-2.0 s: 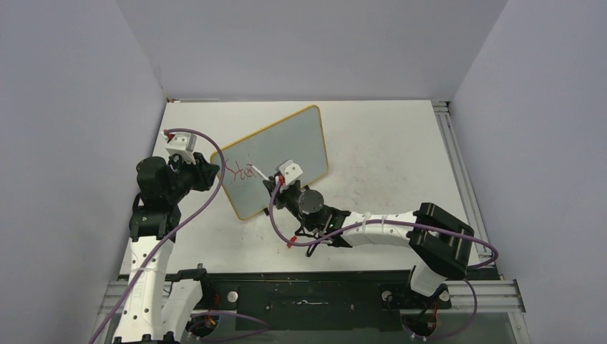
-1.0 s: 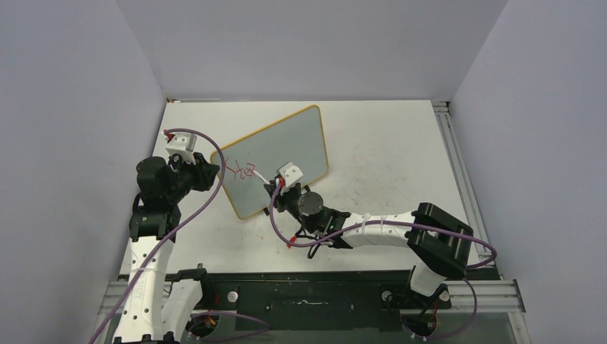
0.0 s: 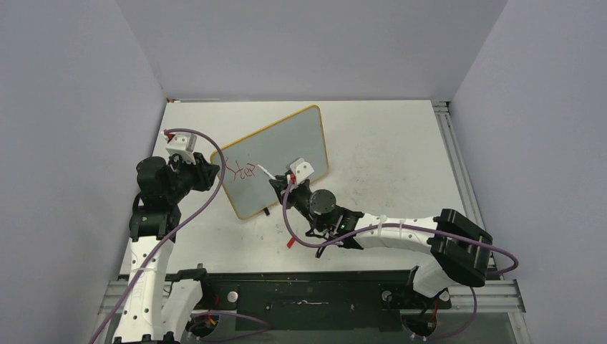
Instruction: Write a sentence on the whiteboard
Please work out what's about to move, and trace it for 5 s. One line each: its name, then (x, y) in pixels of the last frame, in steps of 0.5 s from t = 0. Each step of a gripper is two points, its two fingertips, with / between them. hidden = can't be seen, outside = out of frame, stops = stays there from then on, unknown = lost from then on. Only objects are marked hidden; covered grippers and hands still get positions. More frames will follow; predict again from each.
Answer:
white marker pen: (268, 175) (277, 170) (276, 175) (278, 172) (280, 170) (278, 168) (276, 164) (278, 171) (278, 174) stops
robot's right gripper: (272, 178)/(275, 176) (279, 175)/(282, 172) (278, 178)/(281, 176) (280, 176)/(284, 174) (283, 174)/(287, 172) (280, 172)/(284, 170) (278, 167)/(281, 165) (280, 176)/(283, 173) (280, 179)/(284, 176) stops

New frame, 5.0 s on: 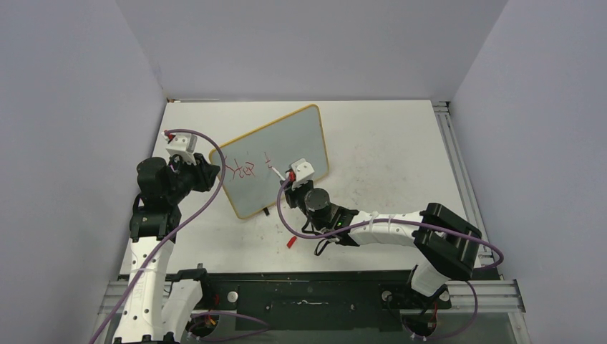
white marker pen: (281, 177) (283, 171) (283, 171) (283, 169) (283, 170) (284, 171) (285, 171) (284, 172) (284, 171) (284, 168) (284, 164)
robot's right gripper: (283, 180)/(286, 178) (285, 175)/(288, 173) (286, 174)/(290, 172) (284, 173)/(288, 171) (285, 175)/(288, 173) (287, 175)/(290, 173) (287, 174)/(290, 172) (286, 175)/(289, 173) (286, 175)/(290, 173) (286, 173)/(289, 171) (286, 168)/(290, 166)

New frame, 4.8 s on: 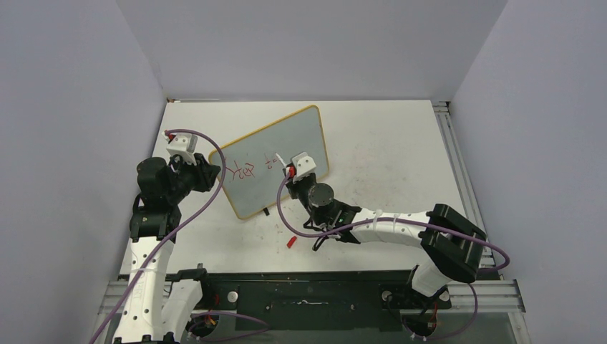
white marker pen: (284, 164) (285, 165) (287, 171) (287, 169) (288, 166) (290, 168) (290, 169) (289, 164) (289, 161) (291, 156) (298, 157)
robot's right gripper: (286, 168)/(289, 166) (286, 168)/(290, 166) (290, 177)/(294, 175) (288, 173)/(292, 171) (289, 170)/(293, 168) (290, 170)/(294, 168) (293, 175)/(296, 173) (291, 167)/(294, 165) (291, 165)/(295, 163) (290, 159)/(294, 157) (301, 160)/(304, 158)

